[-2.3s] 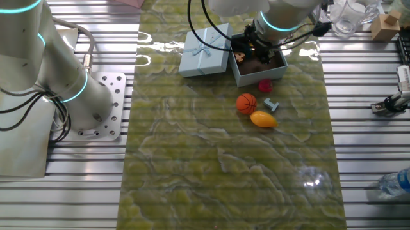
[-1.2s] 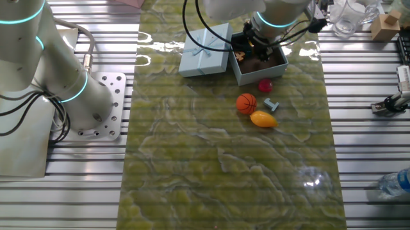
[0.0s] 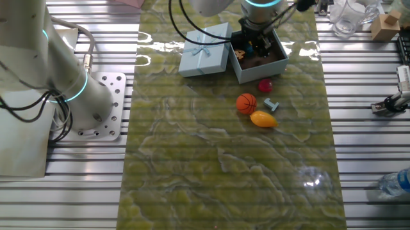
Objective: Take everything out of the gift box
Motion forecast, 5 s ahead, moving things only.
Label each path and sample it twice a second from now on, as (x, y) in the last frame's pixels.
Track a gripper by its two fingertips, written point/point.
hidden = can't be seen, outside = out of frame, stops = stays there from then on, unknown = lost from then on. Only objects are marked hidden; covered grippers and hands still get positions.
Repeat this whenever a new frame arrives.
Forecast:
teal and yellow toy block: (250, 48) (251, 48) (252, 47) (252, 45) (251, 43) (252, 48) (254, 58) (256, 62) stops
gripper: (249, 43)/(260, 56) (252, 47)/(257, 55) (252, 47)/(258, 54) (250, 43)/(256, 50) (249, 39)/(255, 45) (250, 45)/(257, 51) (253, 53)/(260, 59) (254, 60)/(261, 65) stops

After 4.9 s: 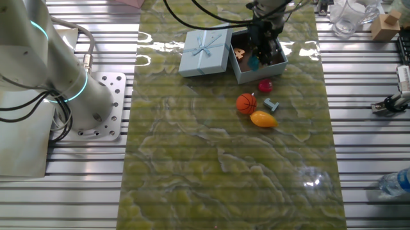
teal and yellow toy block: (256, 61) (259, 71) (258, 83) (262, 85) (269, 85) (272, 89) (273, 91) (274, 94) stops
gripper: (256, 60)/(261, 67) (259, 70)/(265, 77) (255, 83)/(261, 90) (263, 80)/(268, 88) (267, 82)/(272, 90) (268, 85)/(273, 93) (269, 86)/(274, 94) (267, 82)/(274, 92) (263, 72)/(270, 81) (263, 63)/(267, 68) (257, 57)/(261, 63)

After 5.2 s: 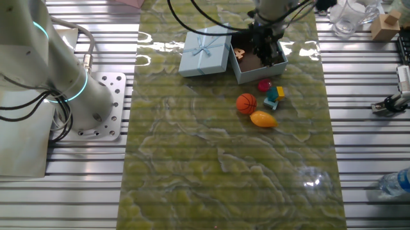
gripper: (257, 57)/(261, 63) (258, 52)/(263, 63) (258, 51)/(263, 62) (259, 55)/(262, 60) (260, 55)/(263, 60) (254, 46)/(257, 57) (251, 49)/(254, 59) (251, 49)/(254, 59) (251, 49)/(254, 59) (251, 49)/(254, 59) (246, 46)/(249, 57)

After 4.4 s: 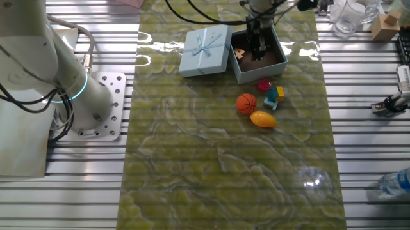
gripper: (251, 49)/(254, 59) (246, 46)/(249, 57) (245, 48)/(248, 58) (245, 48)/(248, 58) (246, 48)/(248, 59) (244, 49)/(246, 60) (242, 46)/(245, 61) (242, 48)/(244, 62) (242, 50)/(243, 61) stops

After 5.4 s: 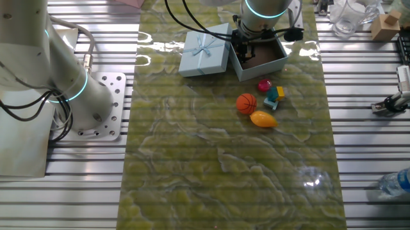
wooden number four: (239, 51) hidden hidden hidden (238, 45) (242, 46) (247, 49) (249, 56) stops
gripper: (239, 47)/(240, 58) (237, 47)/(238, 58) (237, 48)/(237, 57) (237, 47)/(238, 57) (239, 44)/(240, 54) (245, 43)/(246, 53) (249, 49)/(252, 58) (250, 53)/(254, 62) stops

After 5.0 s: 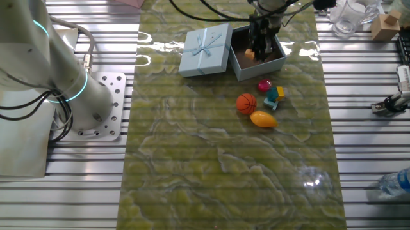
wooden number four: (250, 54) (252, 64) (253, 73) (255, 80) (255, 83) (255, 84) (255, 85) (253, 88) stops
gripper: (253, 53)/(256, 62) (256, 61)/(260, 71) (256, 73)/(261, 83) (255, 77)/(260, 87) (256, 79)/(260, 88) (256, 80)/(260, 89) (256, 80)/(260, 89) (255, 80)/(261, 90) (254, 77)/(263, 93) (253, 77)/(261, 92) (252, 74)/(256, 82)

